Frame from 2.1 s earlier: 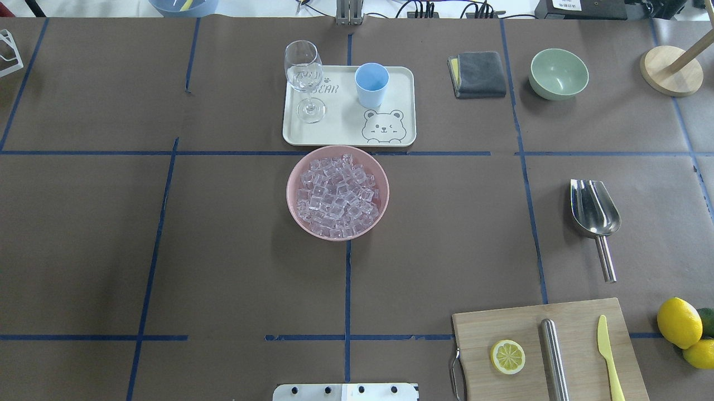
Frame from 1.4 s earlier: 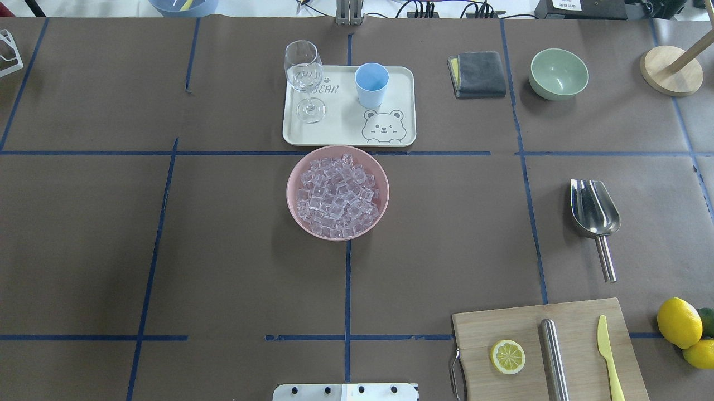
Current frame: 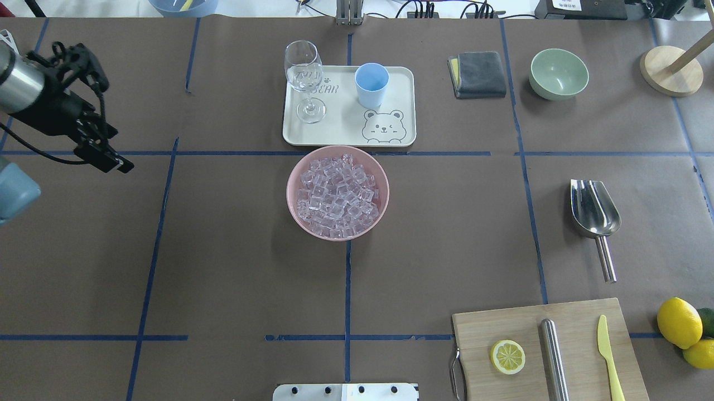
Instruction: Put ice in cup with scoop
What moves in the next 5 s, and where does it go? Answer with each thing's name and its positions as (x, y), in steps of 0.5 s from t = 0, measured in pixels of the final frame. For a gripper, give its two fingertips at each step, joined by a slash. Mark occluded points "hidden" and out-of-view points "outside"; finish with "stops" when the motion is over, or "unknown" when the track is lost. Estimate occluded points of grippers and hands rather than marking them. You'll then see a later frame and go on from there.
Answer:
metal ice scoop: (597, 218) (597, 218) (597, 218) (597, 218) (597, 218) (597, 218) (597, 217) (597, 216) (595, 192) (590, 139) (589, 123)
robot's left gripper: (108, 137)/(122, 167) (196, 163)/(198, 199) (234, 171)/(234, 209) (242, 168)/(243, 206) (245, 166)/(246, 204) (246, 166)/(246, 205) (245, 166)/(245, 205) (245, 166)/(246, 204) (245, 163)/(247, 201) stops
robot's right gripper: outside (711, 144)/outside (667, 165)/(708, 167) (620, 212)/(663, 217) (591, 251)/(635, 254) (585, 263)/(626, 265) (587, 264)/(614, 265) (593, 265)/(602, 265) (591, 231)/(601, 230) (584, 188)/(593, 187) (580, 173)/(589, 172)

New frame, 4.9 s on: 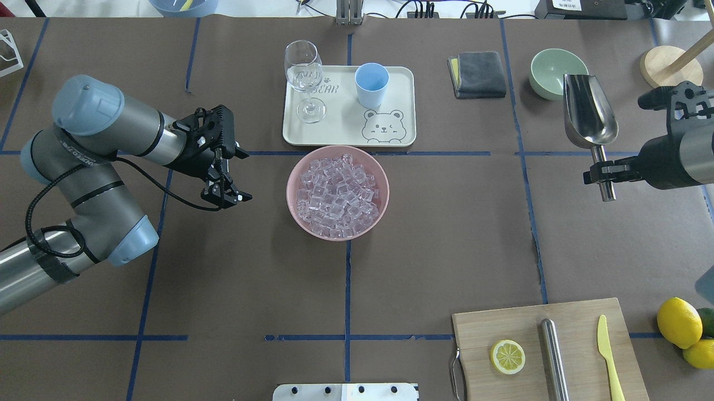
metal ice scoop: (592, 124) (580, 122) (562, 121) (530, 121) (504, 126) (480, 137) (469, 134) (437, 135) (426, 147) (421, 163) (412, 168)
robot's left gripper: (246, 161)/(248, 199) (246, 161)/(247, 199) (245, 162)/(247, 200) (245, 162)/(247, 200) (246, 161)/(248, 200) (247, 161)/(249, 200) (253, 169)/(254, 207) (263, 176)/(264, 214) (272, 171)/(275, 209) (277, 175)/(280, 213) (282, 181)/(284, 219)
robot's right gripper: (582, 176)/(592, 175) (578, 176)/(587, 173) (579, 168)/(588, 162) (564, 166)/(571, 159) (545, 161)/(550, 152) (530, 161)/(534, 151) (511, 157)/(514, 146) (484, 154)/(487, 144) (474, 158)/(478, 148) (467, 174)/(470, 163) (461, 173)/(462, 162)

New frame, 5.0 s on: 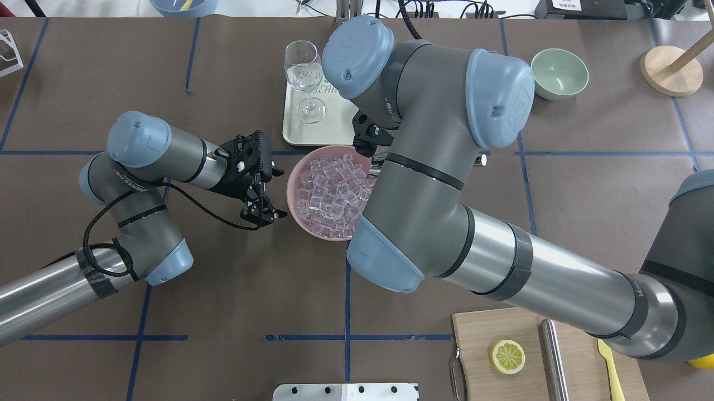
metal ice scoop: (412, 168) (405, 174) (398, 178) (396, 180) (393, 183) (384, 187) (377, 190) (371, 191) (366, 192) stops
robot's left gripper: (282, 181)/(284, 219) (283, 183)/(285, 221) (282, 183)/(284, 221) (282, 184)/(284, 222) (282, 185)/(283, 222) (281, 185)/(283, 222) (285, 185)/(286, 223) (291, 185)/(293, 224) (296, 187)/(298, 226) stops
robot's right gripper: (461, 173)/(462, 162) (462, 167)/(461, 156) (455, 164)/(453, 152) (454, 160)/(452, 149) (455, 160)/(451, 150) (445, 166)/(441, 156) (434, 171)/(430, 161) (427, 172)/(423, 162) (423, 176)/(420, 166) (424, 182)/(420, 172) (421, 185)/(417, 175)

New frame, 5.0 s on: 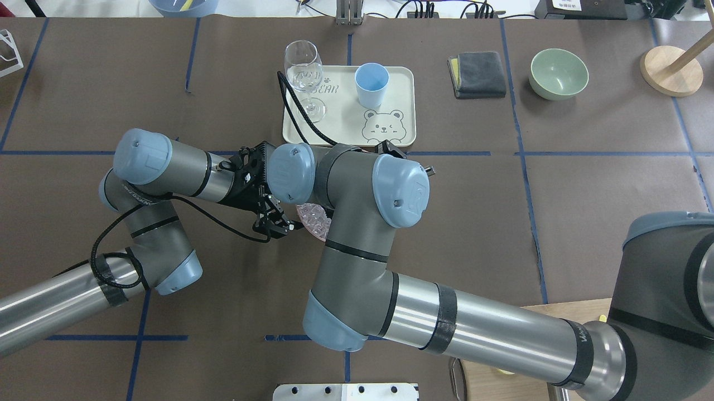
metal ice scoop: (364, 193) (370, 194) (377, 195) (382, 194) (381, 186) (391, 162) (405, 134) (443, 89) (444, 67) (440, 63) (432, 59)
pink bowl of ice: (346, 197) (350, 195) (354, 192) (360, 188) (357, 190) (350, 193) (342, 196) stops
portion of clear ice cubes: (346, 199) (350, 199) (355, 198) (361, 196) (362, 188) (374, 162) (387, 132) (427, 84) (429, 61) (425, 58) (415, 55)
robot's left gripper: (299, 187)/(300, 226) (300, 187)/(301, 226) (300, 187)/(302, 226) (301, 186)/(302, 225) (301, 186)/(302, 225) (295, 187)/(297, 227) (268, 183)/(270, 223) (226, 149)/(232, 188) (168, 107)/(182, 144) (71, 72)/(95, 105) (21, 62)/(51, 92)
robot's right gripper: (421, 185)/(417, 175) (422, 186)/(418, 177) (426, 192)/(423, 183) (426, 192)/(424, 183) (429, 186)/(427, 177) (436, 174)/(435, 165) (449, 154)/(449, 145) (490, 120)/(491, 111) (489, 105)/(492, 97) (485, 104)/(489, 97) (477, 98)/(481, 90)

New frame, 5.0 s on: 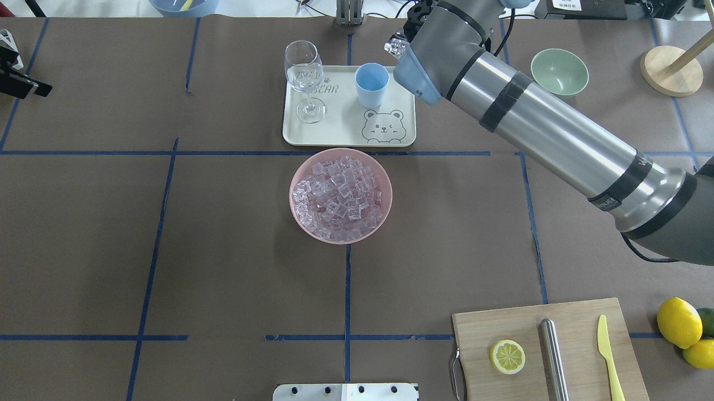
robot's right gripper: (477, 98)/(482, 90) (481, 103)/(486, 95) (492, 97)/(496, 88) (489, 88)/(493, 79) (493, 85)/(497, 75) (491, 80)/(495, 70) (490, 77)/(493, 67) (490, 75)/(494, 65) (496, 72)/(499, 63) (505, 66)/(509, 56) (507, 62)/(511, 52)

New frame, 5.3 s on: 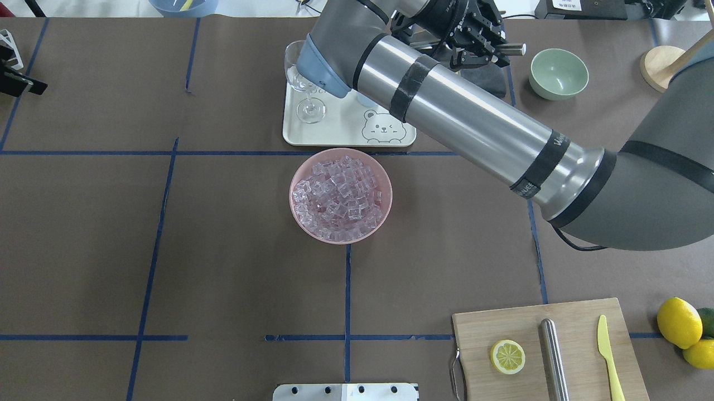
metal ice scoop: (442, 48) (465, 45) (519, 48) (580, 72) (613, 100) (631, 149) (627, 180) (617, 197) (613, 202) (610, 208) (607, 212)
robot's left gripper: (14, 58)/(44, 89) (13, 60)/(43, 91) (8, 68)/(38, 96) outside/(4, 104) outside outside stops
robot's right gripper: (507, 66)/(510, 56) (519, 75)/(523, 66) (588, 93)/(594, 84) (634, 135)/(643, 127) (634, 173)/(644, 169) (635, 213)/(645, 211) (624, 247)/(634, 246) (618, 256)/(627, 255) (614, 265)/(623, 264) (605, 264)/(629, 263) (618, 201)/(659, 200)

